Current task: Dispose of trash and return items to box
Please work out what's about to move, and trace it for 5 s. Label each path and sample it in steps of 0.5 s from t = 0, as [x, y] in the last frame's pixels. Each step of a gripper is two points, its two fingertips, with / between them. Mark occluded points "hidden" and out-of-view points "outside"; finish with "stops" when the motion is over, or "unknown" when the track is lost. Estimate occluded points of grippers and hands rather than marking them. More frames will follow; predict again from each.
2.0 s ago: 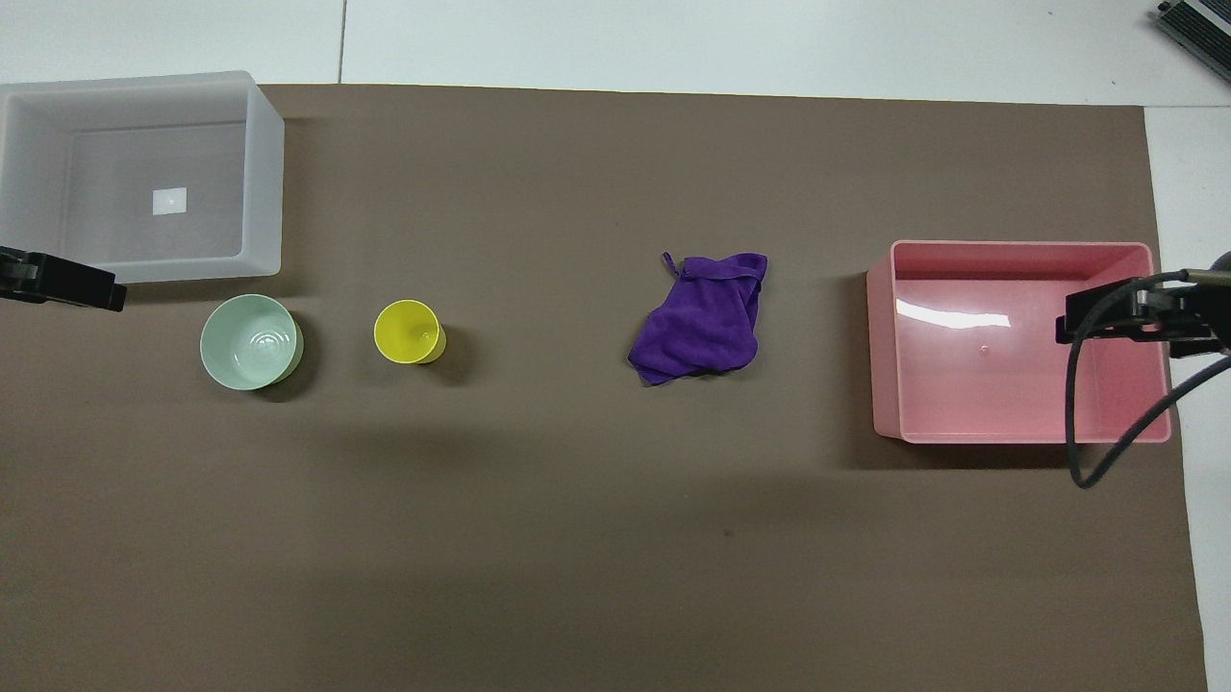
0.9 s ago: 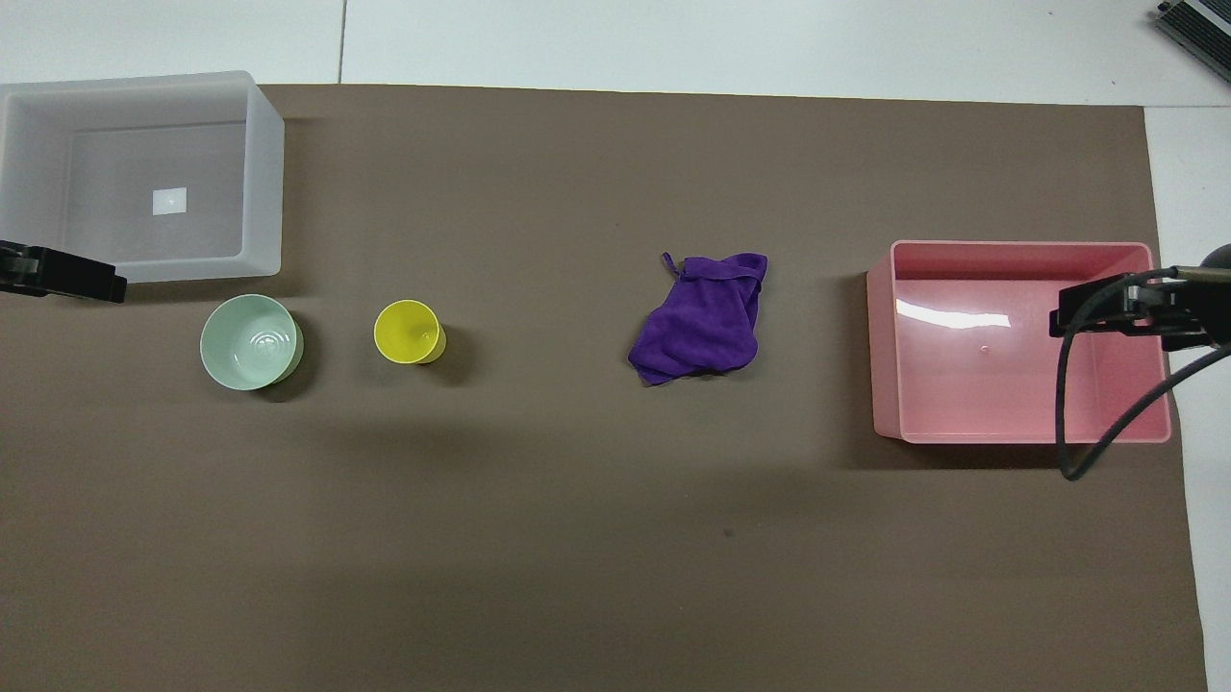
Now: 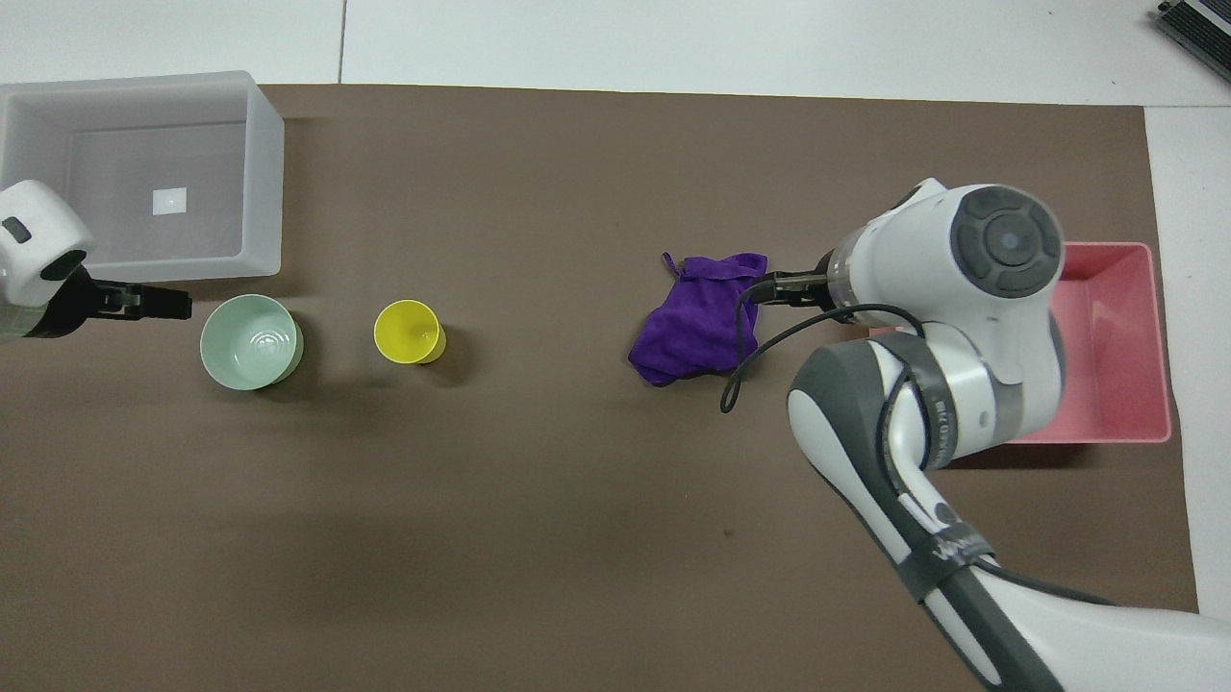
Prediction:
pale green bowl: [252, 342] [252, 342] [252, 342] [258, 342] [258, 318] [189, 225] [149, 145] [162, 142] [184, 164] stops
purple cloth: [702, 321] [702, 321] [702, 321] [717, 319] [750, 307] [973, 285] [1012, 301] [975, 333] [958, 336] stops
robot's left gripper: [196, 318]/[115, 315] [232, 327]/[159, 326] [257, 333]/[189, 333] [246, 333]/[228, 334] [215, 319]/[212, 319] [150, 241]/[147, 241] [110, 158]/[108, 158] [128, 163]/[125, 163] [156, 181]/[136, 184] [153, 161]/[80, 168] [277, 260]/[203, 256]
robot's right gripper: [847, 296]/[772, 295] [766, 327]/[702, 332] [741, 336]/[708, 338] [732, 334]/[722, 334] [797, 323]/[786, 322] [1008, 305]/[996, 305] [1028, 327]/[1018, 327] [988, 354]/[978, 353] [1027, 326]/[962, 323] [1073, 318]/[989, 308] [1194, 337]/[1092, 318]

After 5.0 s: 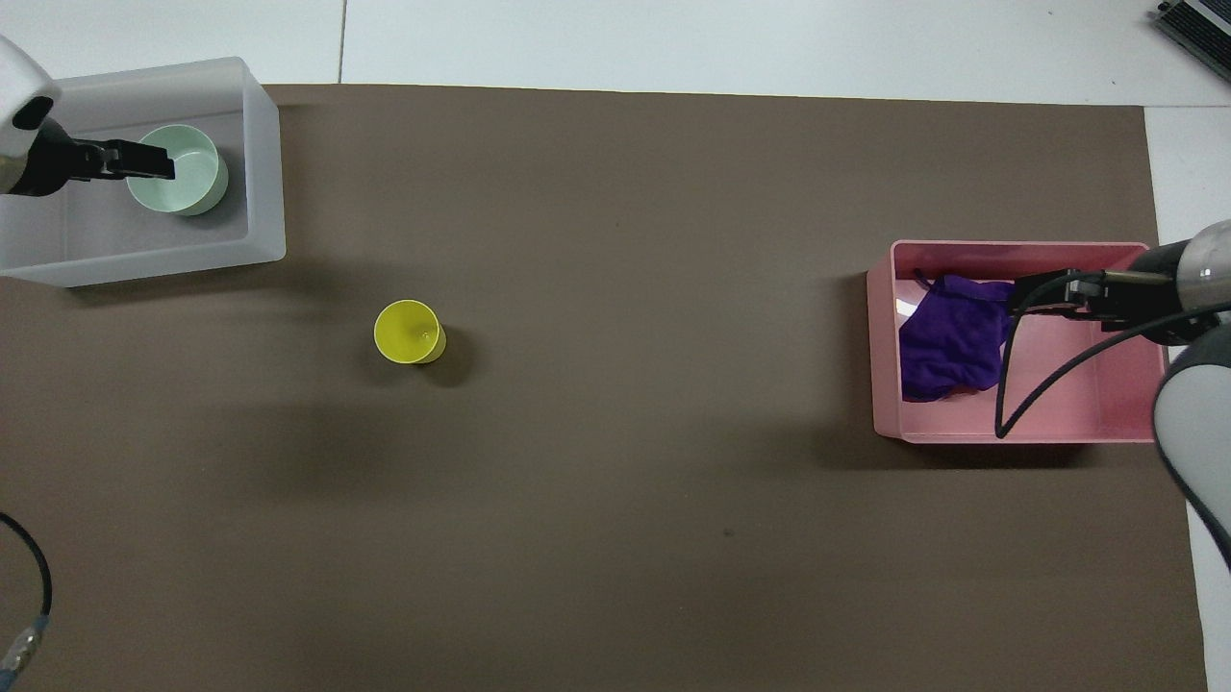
yellow cup: [410, 333] [410, 333] [410, 333] [410, 333] [325, 255] [161, 124] [132, 124] [156, 146] [170, 164] stops
robot's left gripper: [285, 263]/[211, 259] [394, 311]/[326, 304] [417, 340]/[369, 333] [387, 329]/[386, 329] [257, 228]/[255, 228] [136, 147]/[134, 148] [109, 149]/[107, 149] [135, 168]/[133, 168] [160, 189]/[145, 194] [178, 163]/[106, 165] [209, 226]/[127, 213]
robot's right gripper: [1202, 339]/[1099, 318] [1228, 349]/[1122, 327] [1227, 348]/[1118, 329] stops

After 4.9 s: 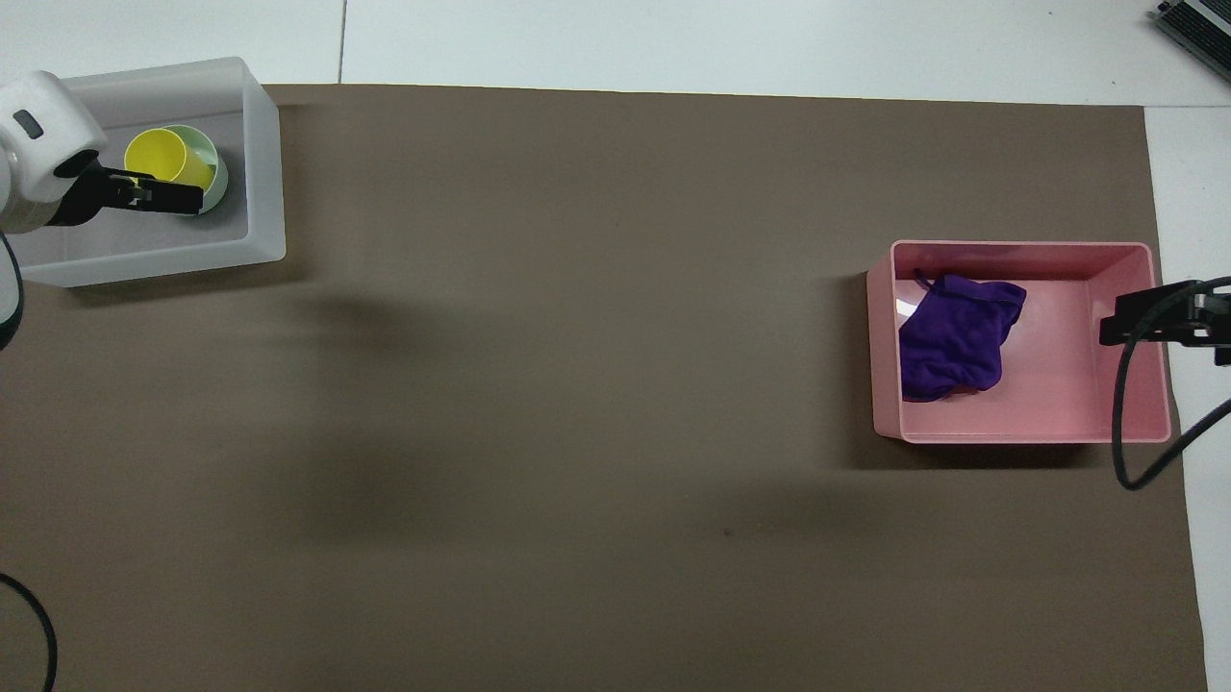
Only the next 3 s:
robot's left gripper: [204, 205]/[124, 195] [180, 284]/[89, 263] [130, 294]/[27, 268] [137, 316]/[36, 292] stops

